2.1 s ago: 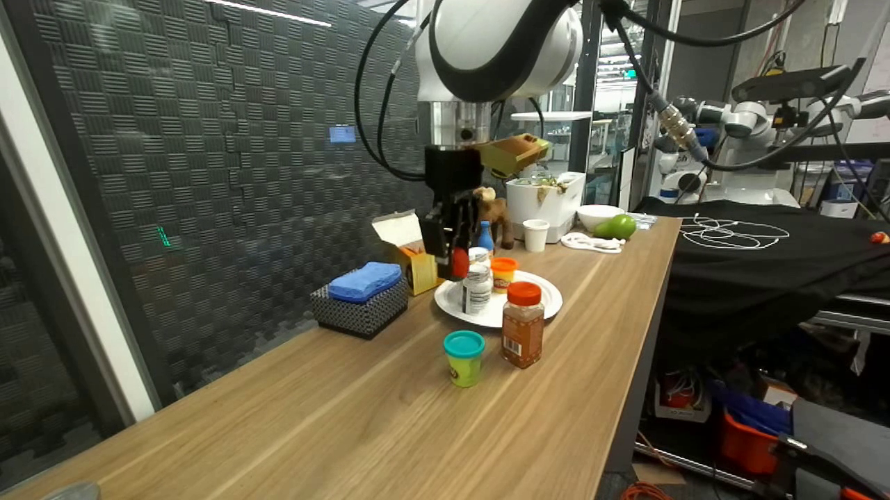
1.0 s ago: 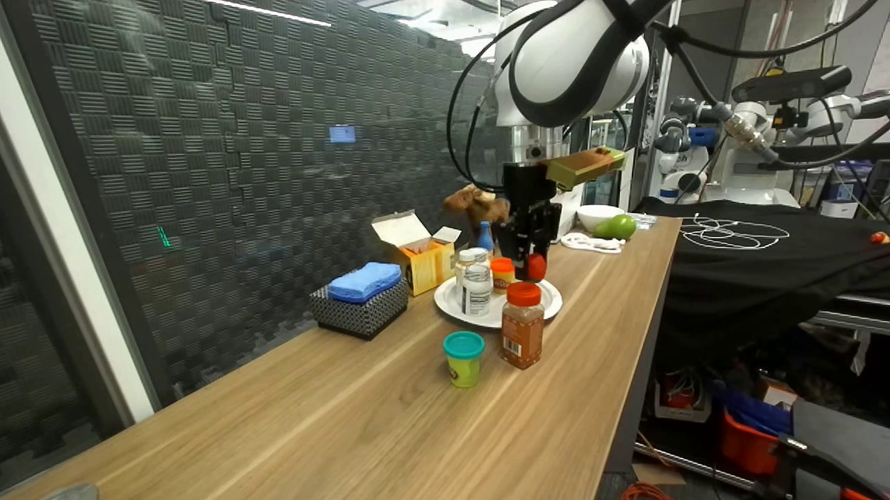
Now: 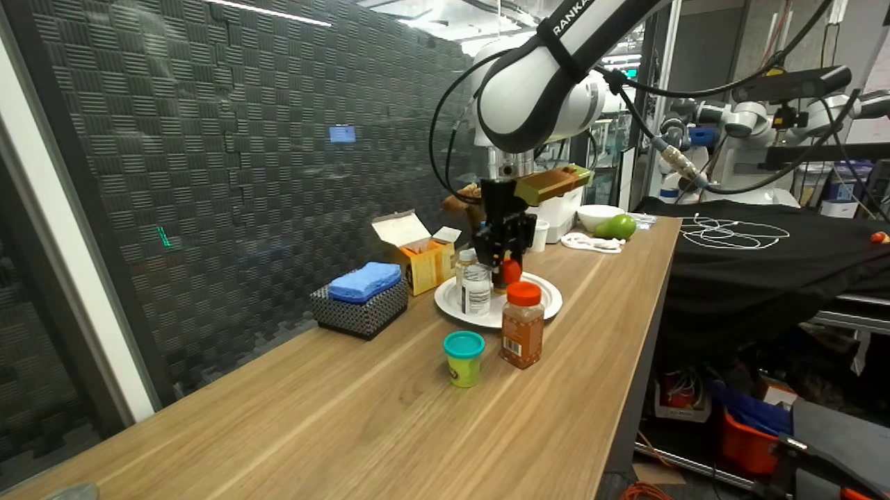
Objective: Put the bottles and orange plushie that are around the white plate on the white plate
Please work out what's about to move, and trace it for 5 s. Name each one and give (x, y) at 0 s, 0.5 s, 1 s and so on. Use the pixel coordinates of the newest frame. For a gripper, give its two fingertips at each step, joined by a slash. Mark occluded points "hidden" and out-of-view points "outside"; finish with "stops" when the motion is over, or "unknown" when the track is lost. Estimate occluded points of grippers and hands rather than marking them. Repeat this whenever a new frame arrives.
orange plushie: (509, 274) (501, 288) stops
spice bottle with red cap: (523, 325) (523, 325) (523, 325) (523, 325) (523, 325) (523, 325) (523, 325) (523, 325) (522, 318) (526, 289) (528, 273)
gripper: (516, 274)/(499, 284) (513, 253)/(481, 269) (509, 229)/(476, 243) (513, 207)/(475, 222) (533, 238)/(492, 259) (550, 268)/(511, 295) (548, 278)/(513, 303) (537, 297)/(519, 312) (536, 294)/(519, 307) (541, 260)/(524, 271) (543, 246)/(526, 257)

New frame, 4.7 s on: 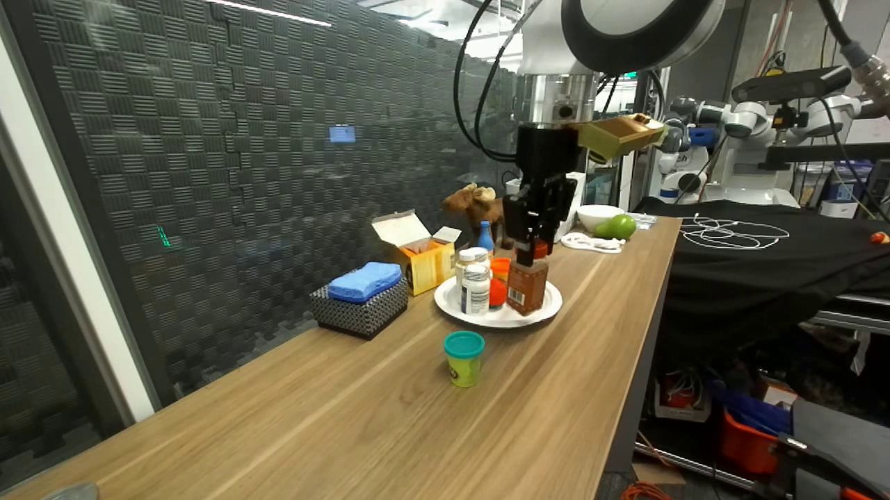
gripper: (543, 253)/(526, 264) (542, 246)/(525, 256) (542, 256)/(525, 266) (539, 258)/(521, 267) (535, 261)/(518, 270) (534, 261)/(518, 270) (535, 260)/(519, 269) (539, 258)/(520, 269) (551, 244)/(518, 262) (540, 251)/(498, 272) (497, 281)/(451, 306)

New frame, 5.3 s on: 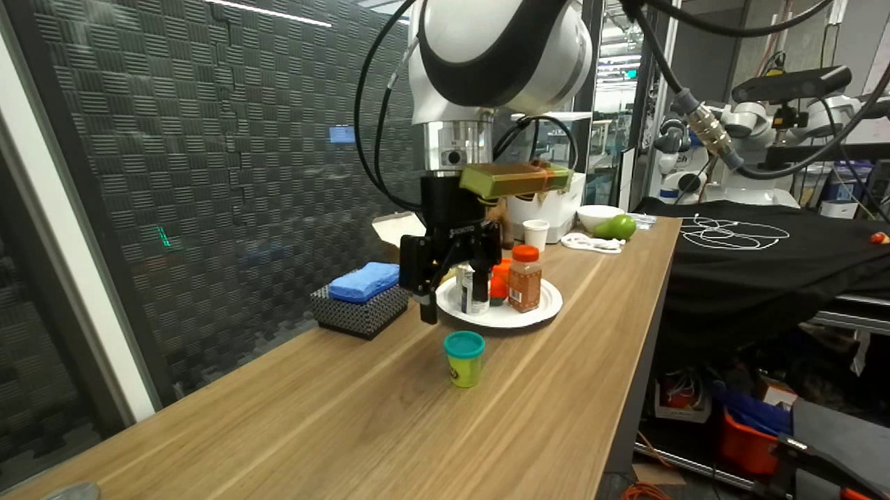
green tub with teal lid: (464, 358) (464, 358) (464, 358) (464, 358) (464, 356) (468, 339) (491, 311) (514, 291) (518, 286) (507, 289) (496, 292)
gripper: (479, 299)/(432, 320) (476, 315)/(429, 336) (485, 329)/(441, 357) (487, 329)/(448, 360) (482, 341)/(453, 367) (473, 328)/(452, 347) (501, 297)/(481, 317) (529, 278)/(508, 295) (530, 270)/(508, 286) (518, 279)/(498, 295) (503, 279)/(487, 296)

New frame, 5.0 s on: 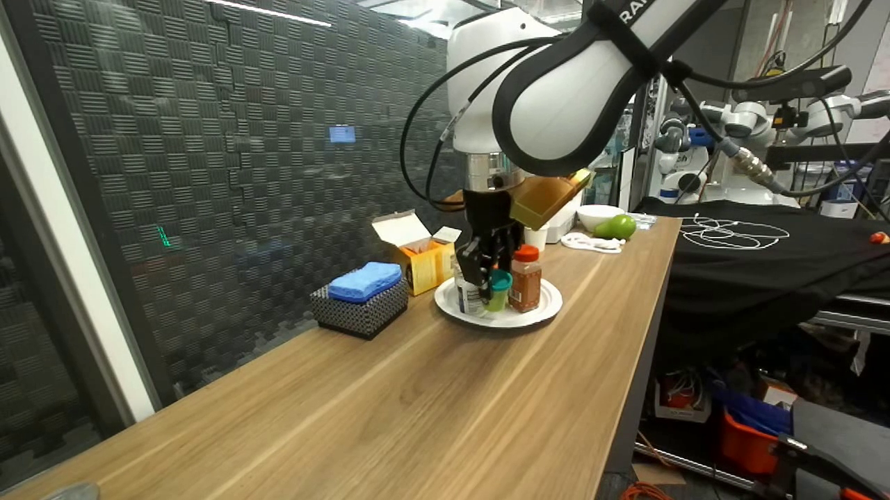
gripper: (503, 279)/(487, 296) (501, 278)/(489, 296) (506, 287)/(499, 305) (508, 278)/(504, 296) (507, 280)/(503, 298) (508, 281)/(504, 301) (506, 268)/(499, 299) (501, 252)/(494, 283) (505, 221)/(495, 248) (523, 207)/(502, 226) (517, 211)/(486, 224)

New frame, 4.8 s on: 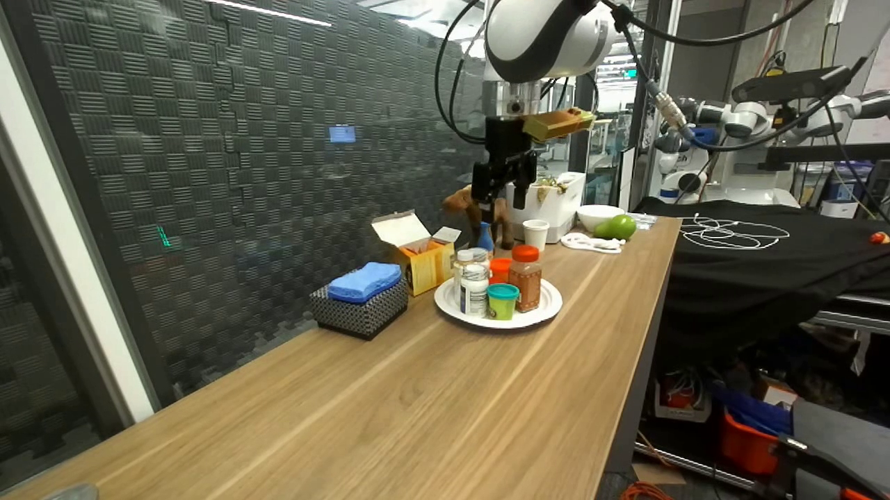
small blue bottle: (485, 247) (485, 247) (485, 247) (485, 247) (485, 247) (485, 241) (484, 229) (494, 227) (515, 237) (526, 250) (529, 259)
gripper: (519, 208)/(491, 222) (512, 213)/(480, 224) (506, 217)/(473, 228) (504, 221)/(472, 231) (495, 228)/(476, 233) (488, 228)/(481, 230) (483, 218)/(476, 220) (494, 203)/(486, 206) (519, 212)/(511, 214) (530, 223)/(522, 226) (531, 235)/(523, 237)

